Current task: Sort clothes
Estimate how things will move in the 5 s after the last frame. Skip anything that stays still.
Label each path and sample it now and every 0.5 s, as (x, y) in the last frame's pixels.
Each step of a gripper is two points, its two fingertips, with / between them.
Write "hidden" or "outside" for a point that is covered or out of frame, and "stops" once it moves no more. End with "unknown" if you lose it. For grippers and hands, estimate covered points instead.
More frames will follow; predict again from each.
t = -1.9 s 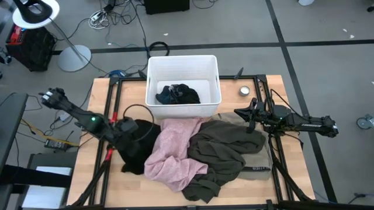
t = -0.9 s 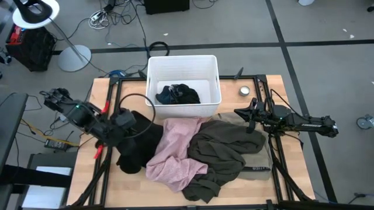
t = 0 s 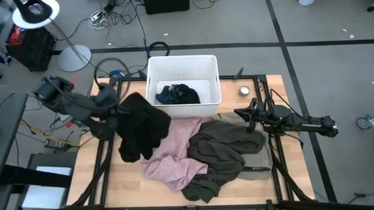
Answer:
black garment: (142, 124) (152, 97) (161, 86) (169, 86) (175, 87) (180, 91) stops
robot's left gripper: (134, 114)/(134, 114) (136, 80)/(136, 80) (152, 51)/(152, 51) (177, 54)/(177, 54) (185, 70)/(185, 70) (191, 78)/(191, 78) (189, 87)/(189, 87) (187, 92)/(188, 93) (186, 90)/(189, 93) (191, 83)/(193, 87) (189, 79)/(191, 83)

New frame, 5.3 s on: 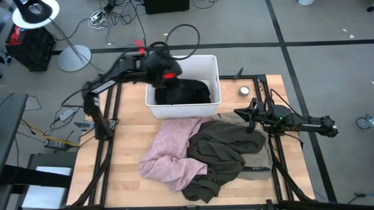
robot's left gripper: (181, 82)/(183, 86) (155, 91)/(157, 96) (148, 117)/(150, 121) (145, 133)/(147, 137) (145, 136)/(147, 140) (146, 134)/(147, 138) (149, 131)/(151, 135) (150, 131)/(151, 136) (155, 135)/(156, 140) (153, 137)/(154, 142) (147, 136)/(147, 142)
robot's right gripper: (234, 110)/(234, 110) (234, 110)/(234, 110) (234, 110)/(234, 110) (234, 110)/(234, 110) (234, 110)/(234, 110) (234, 110)/(234, 110) (234, 110)/(234, 110) (234, 110)/(234, 110) (237, 108)/(237, 107) (242, 105)/(243, 102) (235, 128)/(235, 125)

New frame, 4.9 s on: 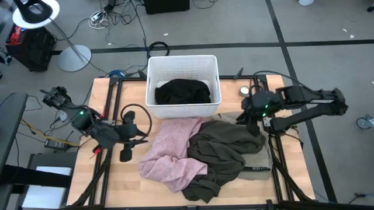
dark olive garment: (218, 155) (218, 155) (218, 155) (218, 155) (218, 155) (217, 154) (217, 153) (215, 147) (210, 134) (200, 113) (193, 88)
pink garment: (172, 154) (172, 154) (172, 154) (172, 154) (172, 154) (172, 154) (171, 154) (170, 155) (169, 156) (166, 156) (162, 155)
robot's left gripper: (148, 136)/(148, 141) (146, 141)/(145, 146) (143, 147)/(142, 151) (143, 148)/(141, 152) (143, 148)/(142, 152) (144, 148)/(142, 152) (143, 148)/(142, 153) (143, 148)/(142, 153) (144, 147)/(142, 152) (144, 146)/(143, 151) (146, 142)/(145, 147)
robot's right gripper: (236, 124)/(236, 121) (233, 140)/(233, 139) (224, 151)/(225, 149) (217, 148)/(221, 137) (211, 158)/(215, 145) (203, 157)/(205, 151) (210, 142)/(210, 141) (216, 129)/(217, 128) (205, 106)/(206, 104) (197, 72)/(198, 71) (200, 27)/(201, 25)

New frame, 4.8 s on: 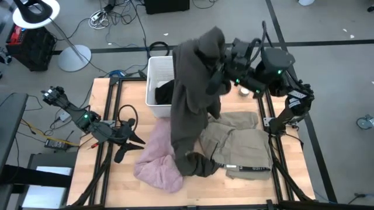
dark olive garment: (195, 99) (190, 73) (181, 81) (184, 97) (186, 106) stops
robot's left gripper: (145, 144)/(144, 148) (147, 137)/(147, 141) (149, 128)/(149, 132) (148, 127)/(148, 132) (146, 123)/(146, 128) (147, 123)/(147, 127) (147, 125)/(147, 129) (146, 126)/(146, 131) (143, 125)/(142, 129) stops
robot's right gripper: (199, 48)/(200, 46) (192, 7)/(193, 6) (172, 20)/(173, 19) (185, 59)/(185, 58) (185, 77)/(185, 76) (192, 89)/(194, 88) (184, 80)/(190, 77) (194, 70)/(201, 65) (208, 89)/(215, 82) (209, 124)/(215, 115) (191, 146)/(198, 139)

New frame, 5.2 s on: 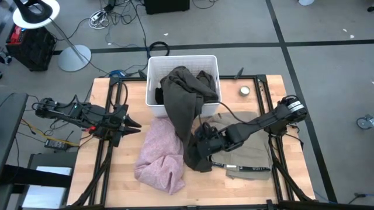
dark olive garment: (186, 109) (186, 109) (186, 109) (186, 108) (187, 105) (186, 96) (187, 87) (186, 93) (186, 93) (187, 88) (187, 87)
robot's left gripper: (142, 127)/(141, 131) (142, 127)/(141, 131) (142, 127)/(141, 131) (142, 127)/(141, 131) (141, 127)/(141, 131) (142, 127)/(141, 131) (142, 123)/(142, 127) (142, 121)/(142, 125) stops
robot's right gripper: (190, 148)/(196, 142) (186, 148)/(192, 144) (184, 143)/(189, 140) (186, 142)/(186, 142) (189, 134)/(189, 134) (183, 91)/(183, 90) (181, 47)/(181, 47) (176, 79)/(176, 79) (175, 98)/(175, 98) (175, 88)/(175, 88) (184, 67)/(184, 67)

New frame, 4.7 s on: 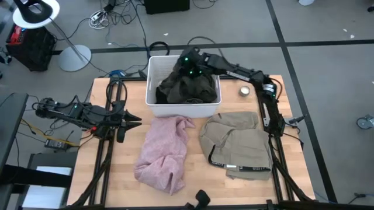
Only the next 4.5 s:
robot's right gripper: (178, 75)/(178, 75) (185, 64)/(185, 64) (183, 80)/(185, 79) (184, 80)/(188, 77) (183, 86)/(183, 86) (182, 100)/(182, 100) (185, 102)/(185, 102) (186, 85)/(186, 85) (195, 90)/(195, 90) (198, 111)/(198, 111)

